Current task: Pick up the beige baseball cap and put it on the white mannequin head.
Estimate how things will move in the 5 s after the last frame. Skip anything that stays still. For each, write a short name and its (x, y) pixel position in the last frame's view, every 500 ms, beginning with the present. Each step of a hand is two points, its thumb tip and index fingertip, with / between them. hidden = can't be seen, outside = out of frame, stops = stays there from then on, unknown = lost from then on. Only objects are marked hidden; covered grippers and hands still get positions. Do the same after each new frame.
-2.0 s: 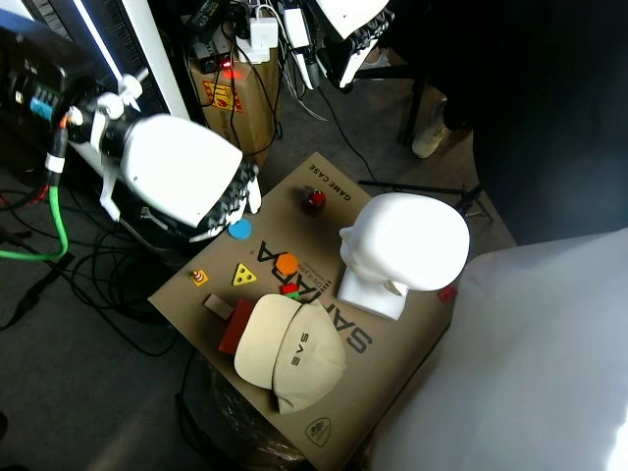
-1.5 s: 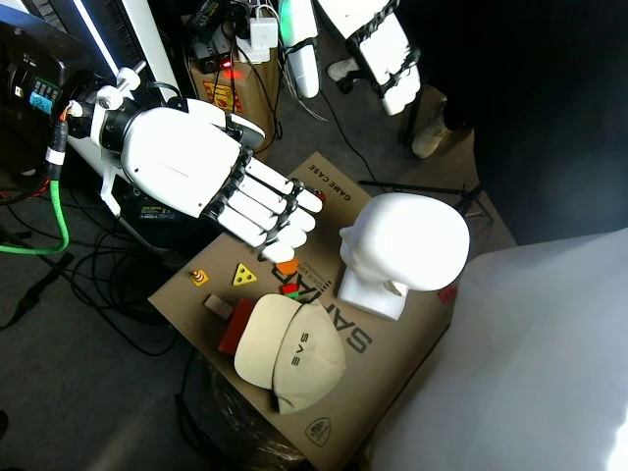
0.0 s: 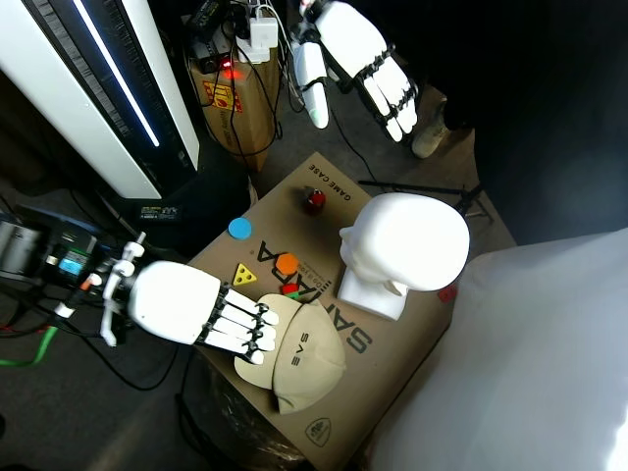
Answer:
beige baseball cap: (291, 352) (291, 352) (291, 352) (291, 352) (291, 352) (296, 364) (309, 392) (335, 408) (414, 371) (487, 320) (548, 245)
left robot hand: (224, 306)/(277, 319) (241, 317)/(278, 328) (263, 329)/(295, 339) (269, 331)/(299, 340) (271, 333)/(299, 342) (283, 342)/(310, 352) (312, 361)/(343, 370) (347, 366)/(381, 370) (401, 314)/(436, 303) (472, 257)/(507, 241) (567, 193)/(601, 187)
right robot hand: (321, 127)/(397, 139) (324, 130)/(395, 146) (322, 130)/(394, 146) (327, 128)/(398, 143) (329, 128)/(398, 144) (327, 129)/(396, 146) (329, 129)/(397, 145) (330, 128)/(398, 144) (333, 128)/(401, 144) stops

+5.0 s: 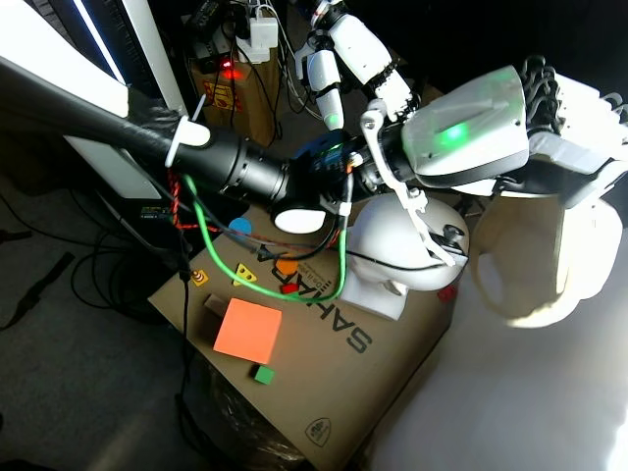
beige baseball cap: (548, 245) (511, 240) (474, 235) (437, 241) (435, 237) (425, 234) (405, 232) (394, 239) stops
left robot hand: (567, 193)/(601, 187) (488, 192)/(515, 187) (408, 190)/(429, 186) (377, 226)/(391, 224) (361, 224)/(375, 225) (343, 227)/(359, 221) (318, 239)/(332, 238) (301, 271)/(319, 248) (300, 257)/(318, 235) (292, 236)/(306, 225) (276, 237)/(297, 240)
right robot hand: (337, 131)/(401, 137) (347, 124)/(409, 134) (358, 118)/(417, 131) (332, 95)/(400, 105) (313, 101)/(383, 114) (326, 117)/(395, 128) (341, 130)/(408, 138) (346, 139)/(412, 149) (350, 144)/(419, 155) (351, 139)/(426, 149) (346, 128)/(422, 136)

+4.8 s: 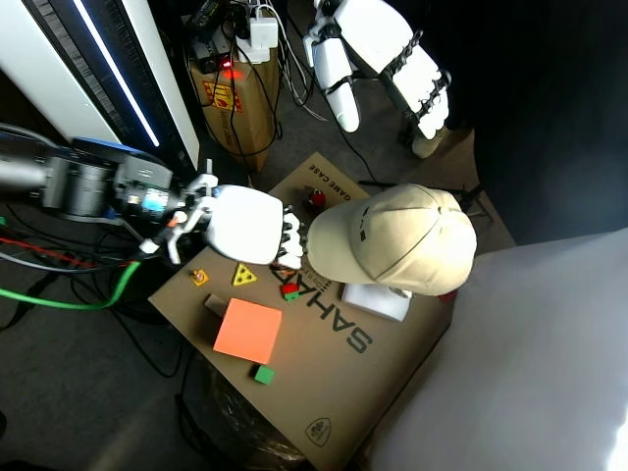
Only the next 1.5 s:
left robot hand: (285, 232)/(299, 225) (263, 245)/(292, 262) (261, 235)/(282, 245) (259, 228)/(273, 231)
right robot hand: (351, 130)/(430, 137) (339, 125)/(411, 134) (333, 121)/(385, 120) (329, 118)/(364, 109)

